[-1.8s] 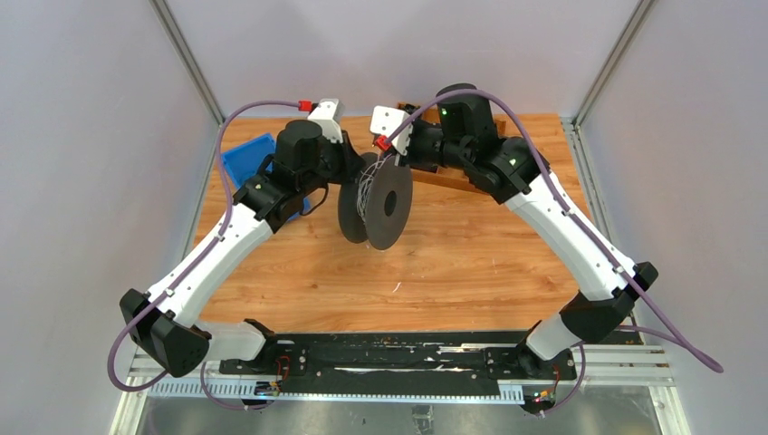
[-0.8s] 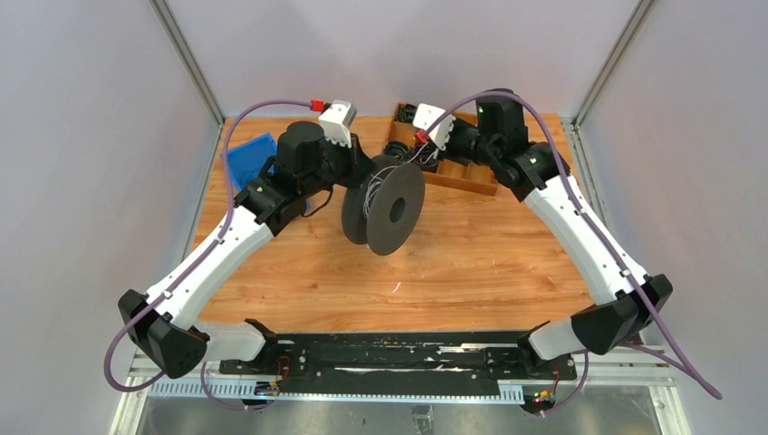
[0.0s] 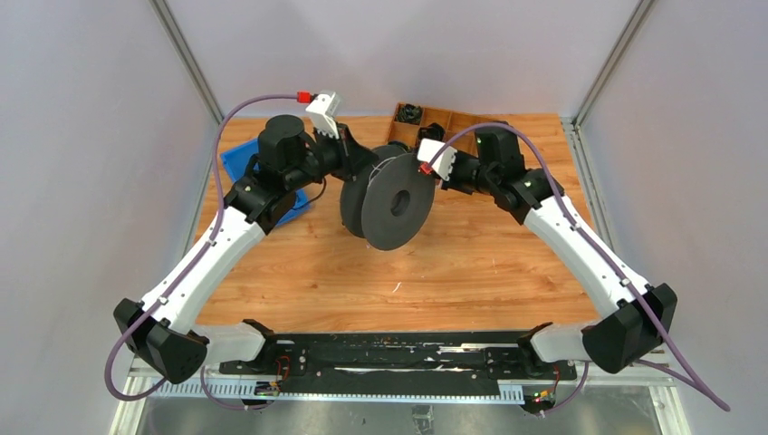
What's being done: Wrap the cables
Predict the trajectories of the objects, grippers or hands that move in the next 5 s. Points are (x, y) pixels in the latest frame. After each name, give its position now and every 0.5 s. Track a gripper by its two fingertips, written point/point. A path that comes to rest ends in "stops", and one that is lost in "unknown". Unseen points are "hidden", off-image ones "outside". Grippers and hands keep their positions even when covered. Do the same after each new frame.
dark grey cable spool: (388, 197) (385, 189) (382, 182) (378, 177) (375, 176) (371, 175) (371, 177) (374, 182) (377, 187) (384, 196) (391, 201)
robot's left gripper: (377, 154)/(378, 154) (366, 147)/(367, 147) (360, 142)/(361, 141) (356, 136)/(356, 136) (353, 135)/(353, 135) (346, 139)/(346, 139) (347, 145)/(347, 145) (354, 150)/(355, 150) (361, 152)/(362, 152) (374, 156)/(374, 156) (387, 159)/(388, 159)
robot's right gripper: (443, 171)/(444, 170) (437, 189)/(437, 188) (422, 207)/(422, 206) (408, 211)/(408, 210) (398, 215)/(399, 214) (378, 219)/(379, 218) (363, 225)/(364, 224) (361, 226)/(361, 225) (360, 214)/(360, 213) (363, 199)/(363, 198) (371, 189)/(371, 188)

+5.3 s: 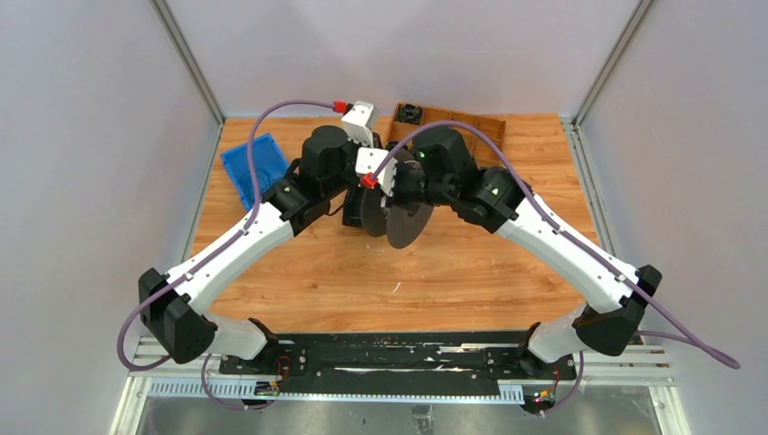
dark grey cable spool: (397, 199) (397, 205) (394, 213) (383, 195) (373, 177) (372, 171) (372, 169) (372, 169) (372, 169) (373, 173) (381, 180)
robot's left gripper: (395, 159)/(396, 159) (400, 174)/(401, 175) (391, 173)/(391, 173) (358, 159)/(358, 158) (341, 156)/(341, 156) (341, 152)/(341, 152) (341, 152)/(341, 152) (341, 152)/(341, 151) (341, 152)/(341, 151) (343, 155)/(343, 155) (352, 159)/(352, 158)
robot's right gripper: (377, 191)/(378, 189) (404, 167)/(405, 164) (426, 175)/(431, 166) (434, 202)/(446, 187) (410, 227)/(419, 210) (387, 240)/(393, 219) (391, 228)/(393, 220) (405, 249)/(406, 225) (396, 235)/(396, 233) (360, 226)/(360, 225) (341, 226)/(341, 224)

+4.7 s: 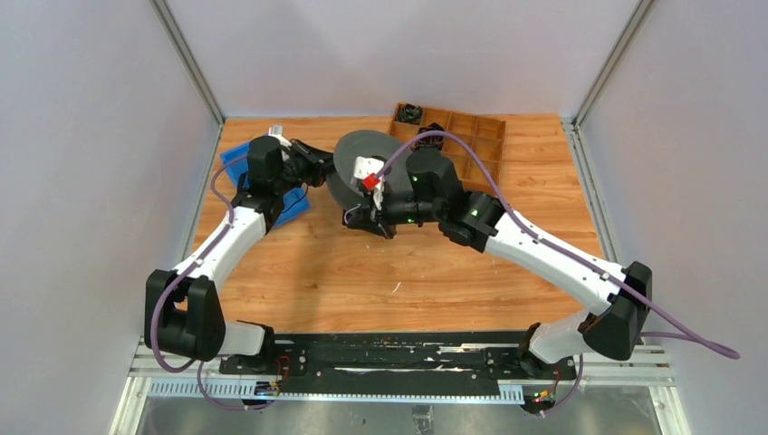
dark grey cable spool: (374, 175) (388, 185) (386, 198) (385, 202) (382, 198) (384, 196) (387, 196) (390, 196) (390, 196) (392, 192) (398, 193)
robot's left gripper: (346, 157)/(346, 156) (356, 162)/(357, 161) (362, 167)/(362, 167) (365, 170)/(365, 169) (354, 164)/(355, 163) (360, 172)/(360, 172) (362, 169)/(362, 169) (365, 168)/(365, 167) (367, 167)/(367, 167) (369, 164)/(369, 164) (376, 164)/(377, 163)
robot's right gripper: (347, 225)/(347, 224) (341, 223)/(341, 220) (349, 202)/(350, 197) (356, 190)/(358, 186) (390, 203)/(397, 179) (402, 236)/(410, 206) (389, 232)/(397, 204) (386, 222)/(398, 198) (384, 228)/(394, 205) (408, 210)/(423, 189) (442, 201)/(456, 198)

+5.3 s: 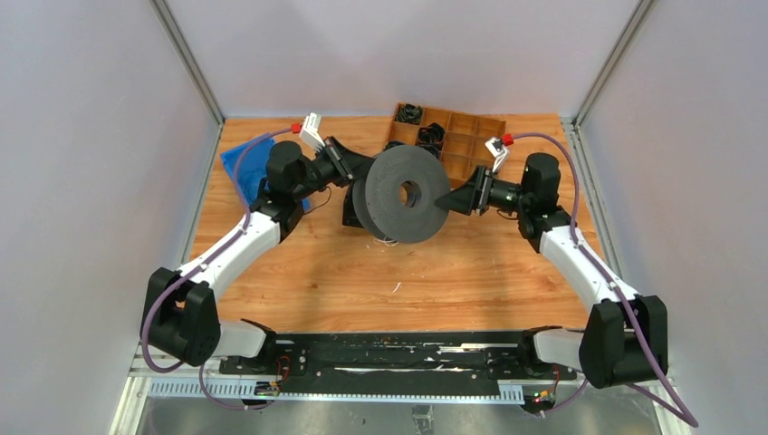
dark grey cable spool: (401, 193) (404, 196) (408, 198) (414, 198) (431, 193) (444, 182) (453, 171) (454, 166) stops
robot's left gripper: (379, 161)/(380, 161) (384, 160)/(384, 160) (384, 167)/(387, 163) (376, 169)/(385, 157) (366, 171)/(378, 160) (383, 193)/(399, 208) (412, 212)/(428, 232) (423, 212)/(439, 226) (433, 204)/(443, 213) (437, 209)/(437, 209) (425, 204)/(425, 204)
robot's right gripper: (436, 201)/(443, 199) (438, 199)/(438, 199) (440, 200)/(440, 200) (446, 191)/(446, 192) (460, 184)/(460, 184) (473, 173)/(473, 173) (484, 161)/(484, 162) stops

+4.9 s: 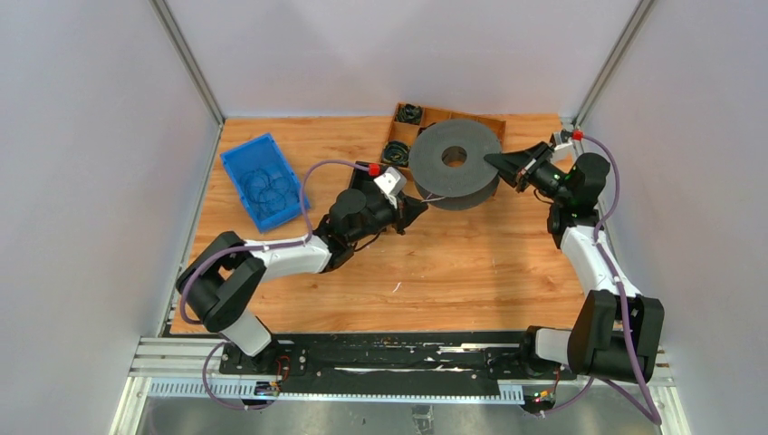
robot's left gripper: (428, 204)/(428, 204) (415, 193)/(415, 193) (426, 182)/(427, 183) (421, 174)/(428, 183) (407, 173)/(419, 189) (404, 175)/(419, 202) (406, 167)/(427, 196) (403, 164)/(426, 188) (402, 159)/(425, 177) (409, 162)/(429, 174) (391, 169)/(409, 187)

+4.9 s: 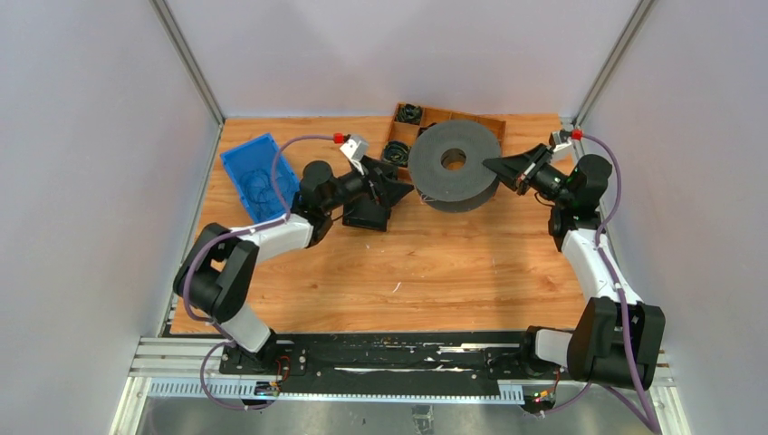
dark grey cable spool: (454, 166) (445, 186) (410, 239) (398, 273) (403, 281) (404, 279) (405, 274) (411, 260) (416, 256) stops
robot's left gripper: (395, 168)/(413, 185) (371, 168)/(387, 195) (367, 184)/(380, 214) (363, 198)/(376, 229) (372, 223)/(379, 256) (379, 235)/(389, 262) (379, 232)/(391, 258) (378, 232)/(390, 259) (377, 231)/(390, 257) (374, 237)/(391, 258) (381, 248)/(395, 267)
robot's right gripper: (485, 161)/(485, 162) (472, 176)/(473, 177) (429, 220)/(429, 220) (411, 254)/(411, 254) (413, 256)/(413, 256) (411, 252)/(411, 252) (412, 245)/(412, 245) (417, 231)/(419, 230) (426, 227)/(434, 222) (443, 226)/(456, 214) (457, 261)/(472, 250)

